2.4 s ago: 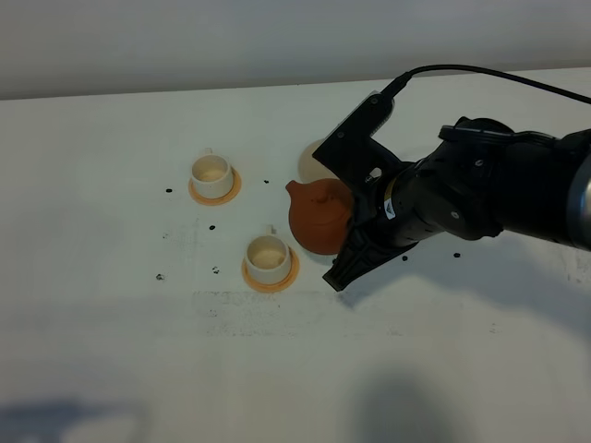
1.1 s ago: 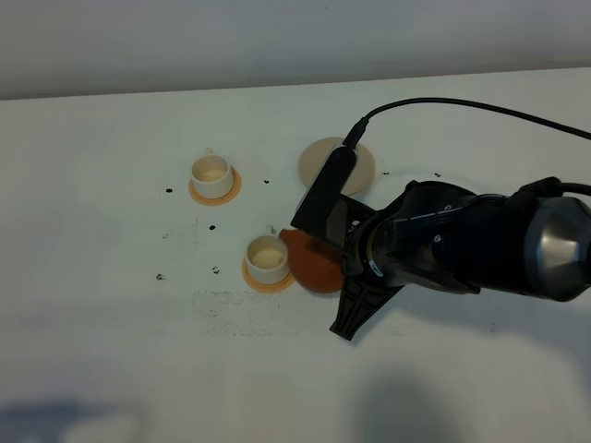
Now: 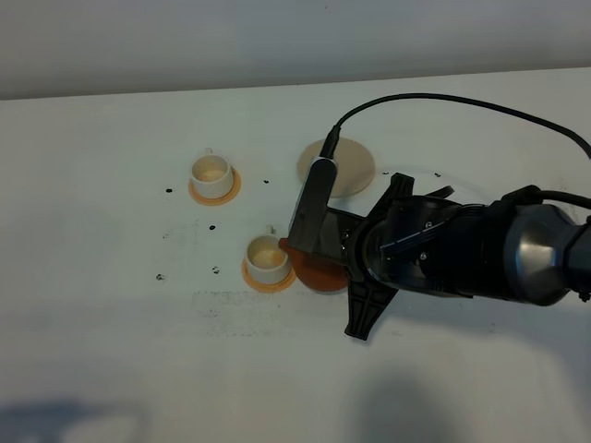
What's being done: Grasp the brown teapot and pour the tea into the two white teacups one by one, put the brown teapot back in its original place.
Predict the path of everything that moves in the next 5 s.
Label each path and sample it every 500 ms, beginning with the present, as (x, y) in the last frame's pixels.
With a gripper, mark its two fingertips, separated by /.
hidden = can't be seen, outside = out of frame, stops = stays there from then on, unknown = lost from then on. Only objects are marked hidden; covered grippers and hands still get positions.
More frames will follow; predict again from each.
brown teapot: (323, 258) (329, 248) (331, 238) (330, 232) (326, 223) (324, 218) (324, 214) (323, 210) (324, 205) (324, 200) (324, 200)
black robot gripper: (357, 265)/(361, 251) (361, 253)/(363, 240) (363, 243)/(364, 229) (362, 236)/(363, 222) (358, 225)/(358, 211) (357, 219)/(356, 205) (357, 213)/(354, 200) (356, 209)/(354, 195) (356, 204)/(353, 190) (356, 197)/(353, 184) (356, 197)/(352, 184)

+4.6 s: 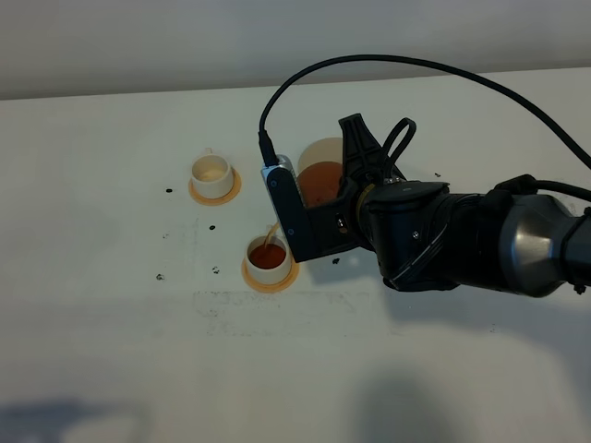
brown teapot: (324, 199) (324, 200) (321, 206) (315, 209) (309, 207) (314, 206) (323, 214) (326, 225) (327, 232) (323, 223) (307, 175)
black robot gripper: (356, 197)/(353, 184) (356, 197)/(352, 184) (353, 203)/(350, 191) (348, 211)/(347, 198) (341, 216)/(346, 202) (344, 222)/(352, 209) (350, 234)/(360, 223) (352, 247)/(362, 235) (352, 255)/(363, 243) (349, 246)/(359, 235) (334, 196)/(344, 185)

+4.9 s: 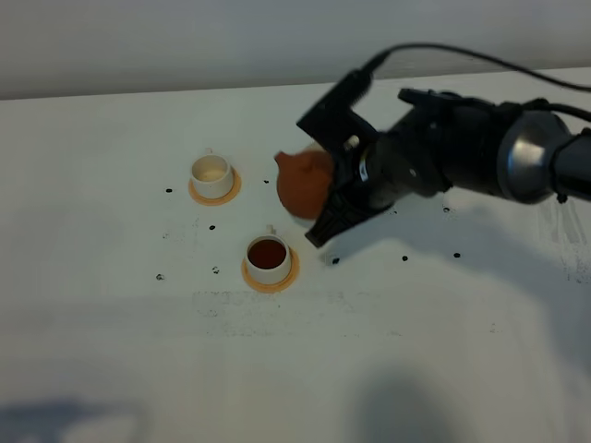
brown teapot: (310, 186) (298, 145) (282, 146) (269, 149) (261, 150) (257, 154) (254, 154) (254, 150) (255, 142) (254, 135) (254, 130)
black robot gripper: (337, 207)/(347, 196) (325, 163)/(335, 151) (313, 161)/(320, 148) (300, 161)/(305, 148) (292, 157)/(296, 144) (288, 157)/(290, 144) (286, 155)/(286, 142) (285, 148)/(284, 135) (285, 138)/(282, 125) (283, 130)/(280, 117) (282, 124)/(278, 112)

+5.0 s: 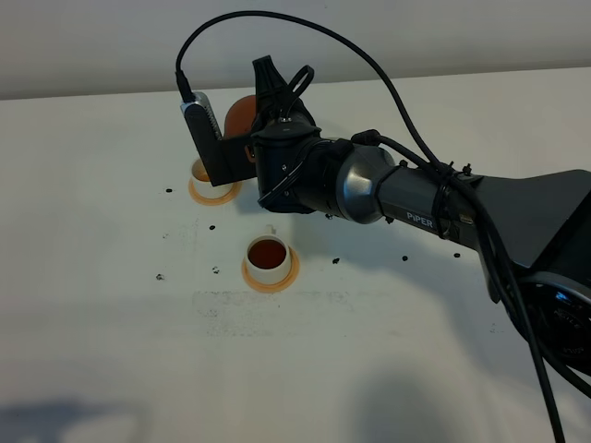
brown teapot: (254, 130) (253, 127) (253, 124) (251, 120) (248, 122) (244, 123) (244, 122) (244, 121) (244, 122) (243, 135) (241, 119)
black robot gripper: (283, 125)/(278, 113) (281, 120)/(276, 109) (280, 116)/(274, 105) (278, 113)/(272, 102) (274, 114)/(267, 103) (270, 114)/(263, 104) (270, 113)/(262, 103) (270, 112)/(262, 102) (270, 113)/(262, 103) (273, 130)/(270, 119) (272, 126)/(276, 114)

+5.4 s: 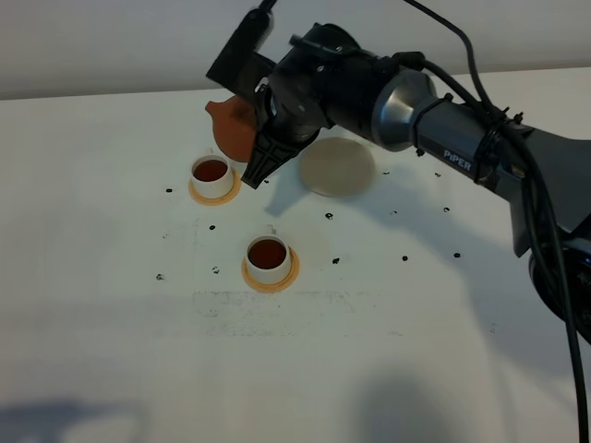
brown teapot: (244, 129) (264, 135) (267, 139) (267, 133) (269, 95) (300, 123) (331, 138) (330, 146) (332, 155) (335, 155) (337, 155)
black robot gripper: (272, 145)/(281, 133) (291, 152)/(300, 141) (293, 157)/(302, 146) (293, 151)/(302, 140) (294, 114)/(304, 104) (323, 146)/(333, 136) (353, 164)/(363, 155) (352, 172)/(362, 162) (352, 180)/(362, 171) (363, 165)/(379, 150) (374, 150)/(397, 130)

